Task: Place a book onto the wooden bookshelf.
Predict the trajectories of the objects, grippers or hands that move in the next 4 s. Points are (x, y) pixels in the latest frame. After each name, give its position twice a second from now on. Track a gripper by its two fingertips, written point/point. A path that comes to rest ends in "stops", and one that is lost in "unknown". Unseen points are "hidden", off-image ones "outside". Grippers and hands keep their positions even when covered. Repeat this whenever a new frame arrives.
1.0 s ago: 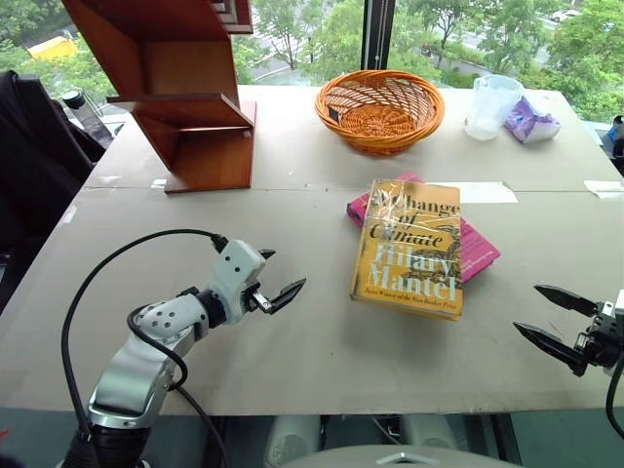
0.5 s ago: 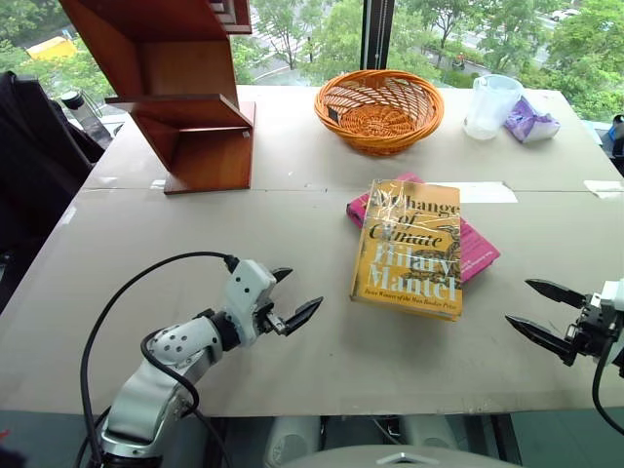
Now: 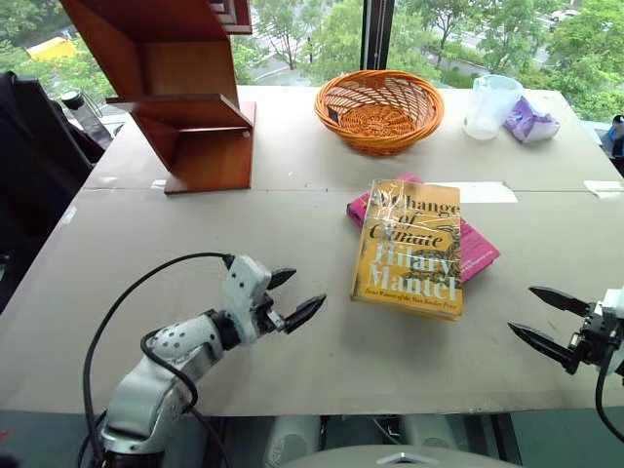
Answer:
yellow book: (410, 246) (422, 246) (426, 246) (411, 196) (341, 98) (222, 33) (188, 62) (184, 70) (187, 74)
left gripper: (296, 270)/(327, 294) (370, 276)/(384, 270) (406, 283)/(414, 268) (389, 246)/(394, 237) (308, 153)/(310, 138) (168, 50)/(164, 19) (143, 77)/(139, 48) (157, 92)/(145, 52) (185, 99)/(161, 57)
right gripper: (528, 288)/(507, 323) (529, 281)/(508, 322) (539, 284)/(517, 328) (534, 261)/(515, 306) (511, 202)/(500, 243) (481, 138)/(478, 170) (483, 145)/(479, 177) (489, 163)/(482, 196) (495, 185)/(486, 218)

